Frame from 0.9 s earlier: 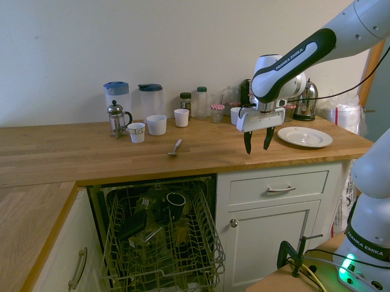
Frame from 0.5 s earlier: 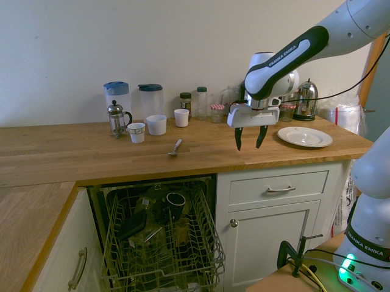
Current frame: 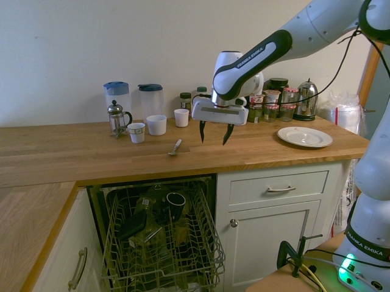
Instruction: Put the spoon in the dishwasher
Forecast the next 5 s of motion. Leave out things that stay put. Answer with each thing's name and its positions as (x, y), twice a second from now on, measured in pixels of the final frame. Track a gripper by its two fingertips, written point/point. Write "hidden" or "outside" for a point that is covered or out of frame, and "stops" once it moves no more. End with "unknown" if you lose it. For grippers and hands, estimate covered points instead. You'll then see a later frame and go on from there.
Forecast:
metal spoon with white handle: (175, 147) (175, 147) (175, 147) (175, 147) (175, 147) (176, 147) (177, 146) (181, 151) (189, 159) (193, 173) (196, 202)
robot gripper: (202, 143)/(223, 145) (178, 144)/(197, 145) (171, 147)/(190, 148) (168, 149)/(186, 150) (170, 151)/(184, 151) (174, 151)/(181, 151) (175, 150)/(179, 150) (180, 155)/(183, 155) (187, 163)/(191, 163) (191, 177)/(195, 177) (194, 207)/(199, 206)

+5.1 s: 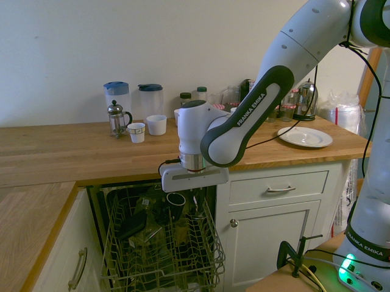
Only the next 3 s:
metal spoon with white handle: (196, 206) (195, 217) (198, 231) (194, 241) (189, 243) (180, 251) (180, 251)
robot gripper: (194, 211)/(199, 210) (193, 220)/(198, 219) (196, 234)/(201, 232) (192, 243)/(197, 242) (188, 244)/(194, 243) (182, 243)/(196, 241) (179, 233)/(199, 229)

